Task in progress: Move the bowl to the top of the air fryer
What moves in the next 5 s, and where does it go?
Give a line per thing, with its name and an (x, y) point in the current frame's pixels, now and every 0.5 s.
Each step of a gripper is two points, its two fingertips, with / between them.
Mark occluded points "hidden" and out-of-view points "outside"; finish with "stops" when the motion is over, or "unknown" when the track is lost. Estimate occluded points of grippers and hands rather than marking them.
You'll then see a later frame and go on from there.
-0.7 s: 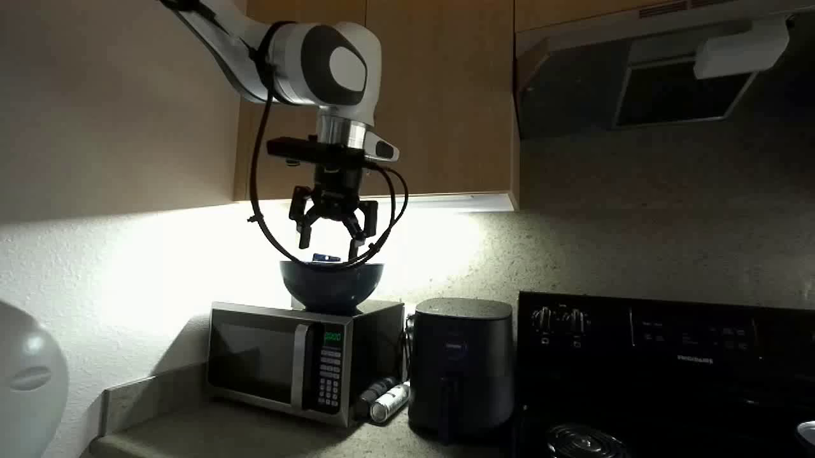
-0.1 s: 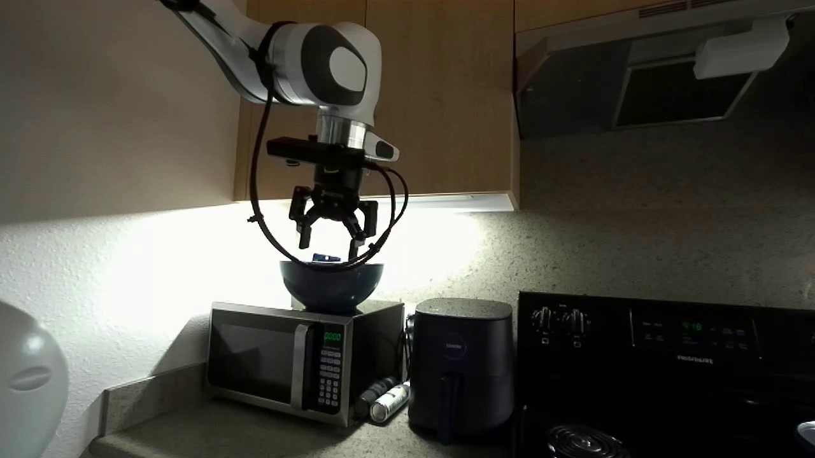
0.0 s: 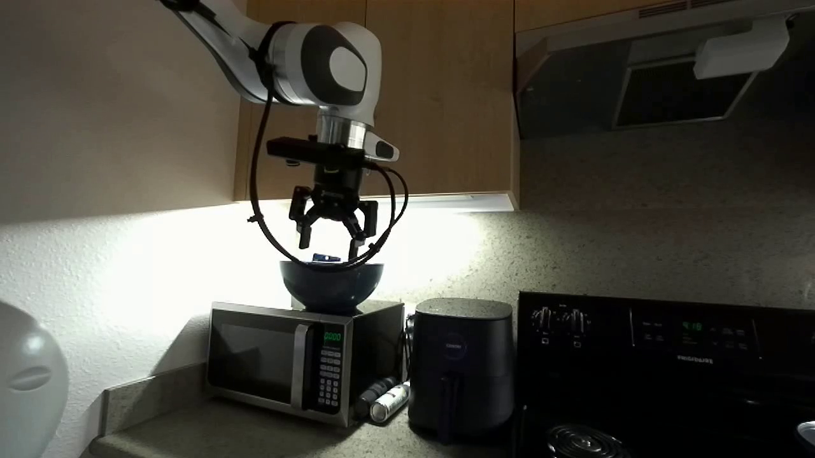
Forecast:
gripper: (351, 261)/(307, 250) (348, 257)/(305, 248) (343, 256)/(301, 250) (339, 268)/(303, 257) (349, 278)/(324, 263) (354, 276)/(329, 261) (353, 278)/(330, 263) (353, 299)/(335, 288) (352, 289)/(346, 285) (358, 285)/(356, 284) (378, 289)/(376, 288)

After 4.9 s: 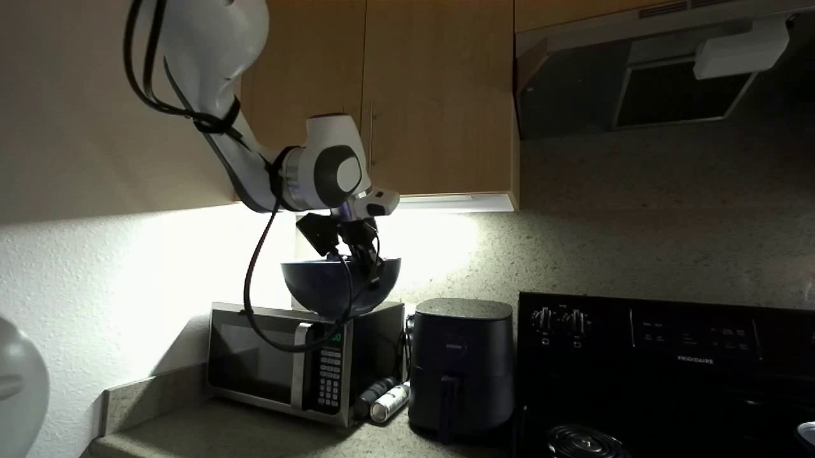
blue bowl: (340, 285) (367, 285) (395, 285) (434, 265) (441, 275) (456, 269) (460, 272) (462, 280) stops
gripper: (375, 288)/(373, 287) (377, 296)/(376, 294) (411, 297)/(410, 295) (447, 277)/(446, 275) (450, 287)/(450, 285) (465, 285)/(465, 283) (469, 287)/(469, 285) (472, 284)/(471, 273) (470, 273)/(470, 251) (465, 251)/(466, 226) (458, 260)/(463, 235)

